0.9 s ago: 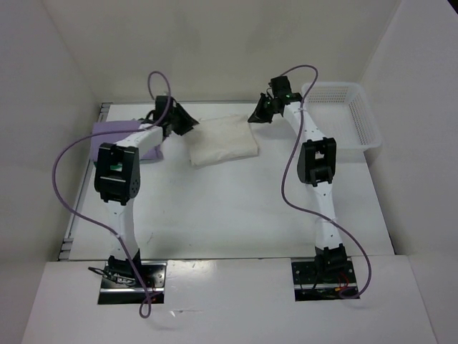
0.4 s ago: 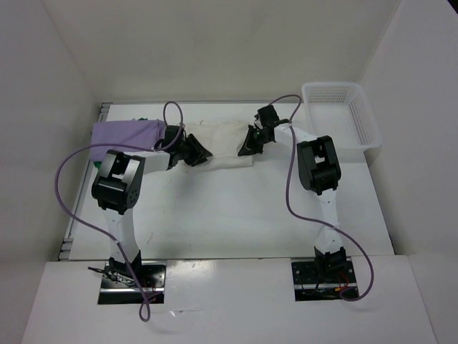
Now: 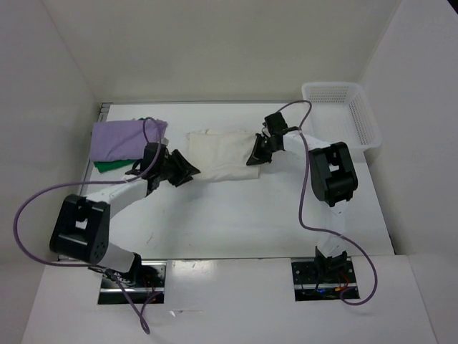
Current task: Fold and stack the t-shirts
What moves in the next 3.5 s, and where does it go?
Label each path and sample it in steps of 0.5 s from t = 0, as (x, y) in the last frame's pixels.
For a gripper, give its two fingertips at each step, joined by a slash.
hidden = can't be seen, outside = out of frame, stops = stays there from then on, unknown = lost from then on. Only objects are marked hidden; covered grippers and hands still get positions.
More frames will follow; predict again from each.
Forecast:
white t-shirt: (223, 156) (223, 156) (223, 156) (225, 156) (235, 153) (196, 134) (129, 125) (127, 133)
robot's left gripper: (192, 177)/(199, 171) (204, 142)/(209, 138) (173, 147)/(181, 138) (182, 160)/(196, 151) (213, 151)/(214, 150) (210, 109)/(210, 109) (104, 138)/(108, 123) (92, 151)/(98, 129)
robot's right gripper: (248, 163)/(248, 163) (238, 137)/(238, 137) (246, 140)/(249, 141) (250, 118)/(262, 124) (264, 150)/(276, 156) (264, 165)/(275, 171) (262, 167)/(273, 173) (260, 175)/(276, 183)

